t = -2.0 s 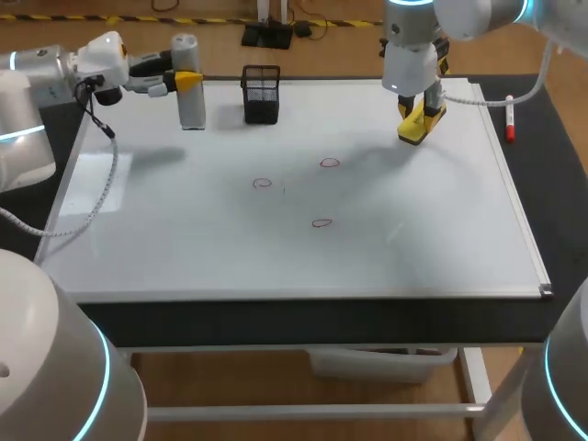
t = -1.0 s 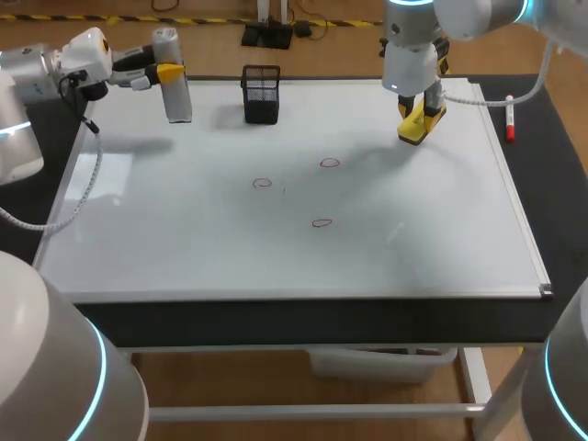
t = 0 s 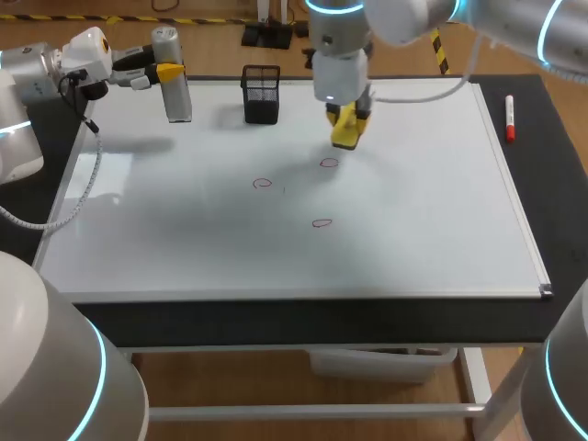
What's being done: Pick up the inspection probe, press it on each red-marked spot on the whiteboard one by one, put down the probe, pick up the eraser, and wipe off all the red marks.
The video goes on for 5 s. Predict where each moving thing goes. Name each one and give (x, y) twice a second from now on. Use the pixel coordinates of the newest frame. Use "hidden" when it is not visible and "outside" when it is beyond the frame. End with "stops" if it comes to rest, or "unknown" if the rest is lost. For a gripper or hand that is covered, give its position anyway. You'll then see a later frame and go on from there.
yellow whiteboard eraser: (349, 124) (317, 140) (284, 156) (257, 169) (254, 173) (255, 174) (258, 176) (270, 178) (284, 175) (304, 158) (348, 149)
robot's right gripper: (351, 125) (309, 142) (272, 158) (258, 170) (254, 174) (257, 177) (259, 178) (274, 180) (283, 179) (302, 156) (343, 146)

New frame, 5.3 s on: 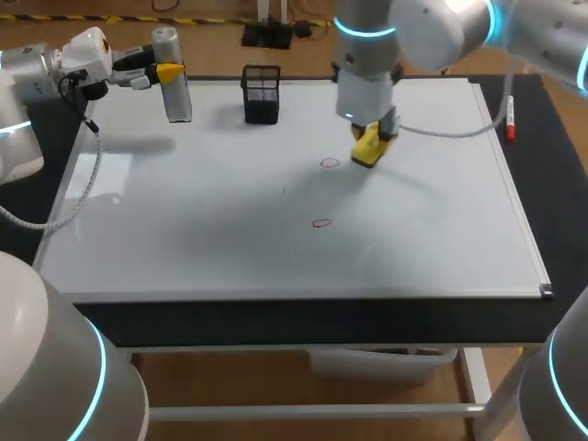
gray inspection probe: (172, 75) (172, 75) (172, 75) (172, 75) (181, 78) (212, 88) (254, 101) (288, 110) (308, 114) (324, 117) (328, 118)
yellow whiteboard eraser: (374, 144) (414, 146) (438, 150) (444, 151) stops
robot's left gripper: (174, 56) (174, 56) (174, 56) (175, 56) (181, 59) (214, 69) (262, 85) (298, 92) (316, 96) (332, 99) (335, 101)
robot's right gripper: (373, 144) (414, 145) (438, 149) stops

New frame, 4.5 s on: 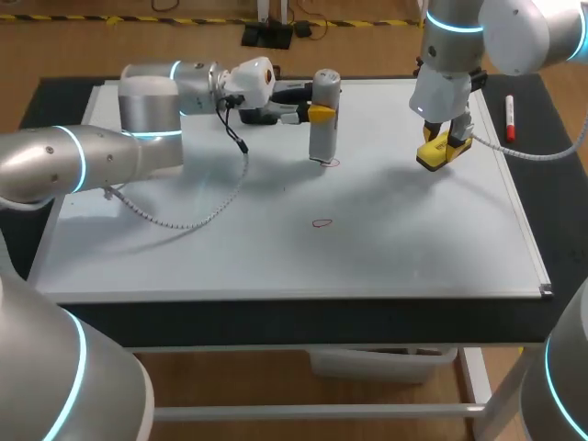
gray inspection probe: (324, 117) (328, 118) (328, 120) (329, 122) (328, 118) (326, 112) (308, 104) (269, 98) (230, 96) (195, 96) (189, 97)
robot's left gripper: (332, 99) (335, 101) (337, 105) (336, 106) (336, 106) (335, 101) (316, 84) (273, 79) (229, 76) (197, 77) (191, 78)

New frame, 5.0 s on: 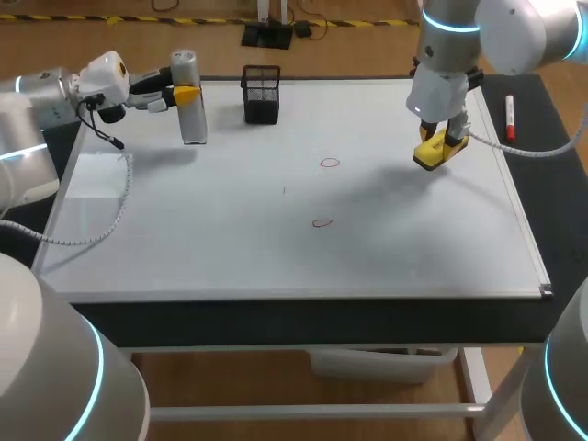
yellow whiteboard eraser: (440, 149) (404, 141) (357, 144) (327, 150) (318, 153) (318, 157) (323, 159) (339, 160) (354, 160) (343, 156) (326, 151)
robot's right gripper: (439, 149) (406, 142) (358, 143) (329, 151) (318, 154) (316, 159) (321, 161) (340, 163) (358, 161) (355, 147) (327, 148)

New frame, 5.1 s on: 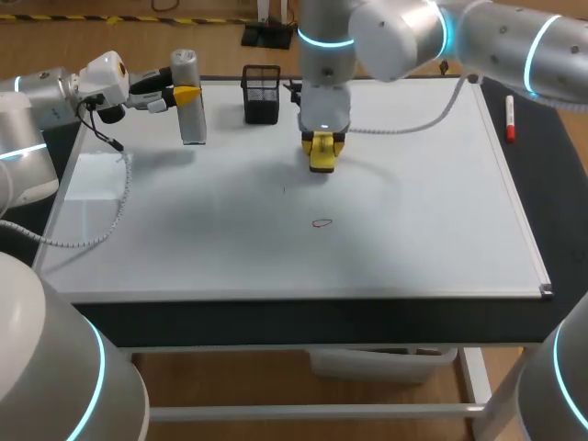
gray inspection probe: (189, 97) (189, 97) (189, 97) (189, 97) (189, 97) (189, 97) (189, 97) (189, 97) (213, 119) (237, 140) (264, 157)
yellow whiteboard eraser: (322, 150) (326, 153) (330, 156) (347, 151) (367, 145) (404, 145) (416, 145) stops
robot's left gripper: (191, 79) (191, 79) (191, 79) (191, 79) (191, 79) (191, 79) (191, 79) (191, 79) (202, 90) (230, 116) (275, 145)
robot's right gripper: (324, 150) (324, 156) (331, 158) (343, 158) (369, 147) (406, 146) (418, 145) stops

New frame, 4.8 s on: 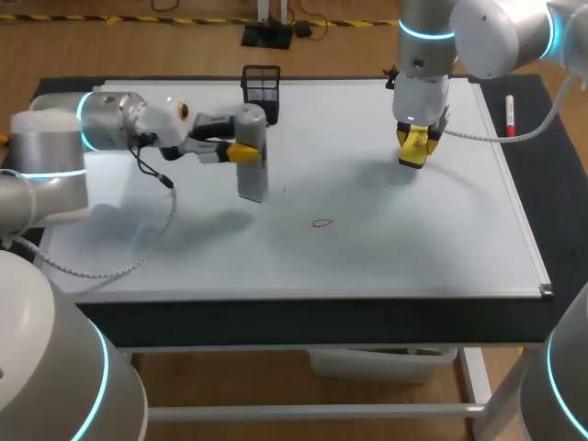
gray inspection probe: (252, 152) (282, 164) (311, 175) (319, 180) (324, 183) (325, 182) (323, 180) (318, 173) (298, 150) (261, 132) (230, 120)
robot's left gripper: (256, 135) (299, 154) (319, 158) (330, 164) (332, 166) (332, 168) (331, 167) (328, 160) (305, 132) (265, 115) (230, 100)

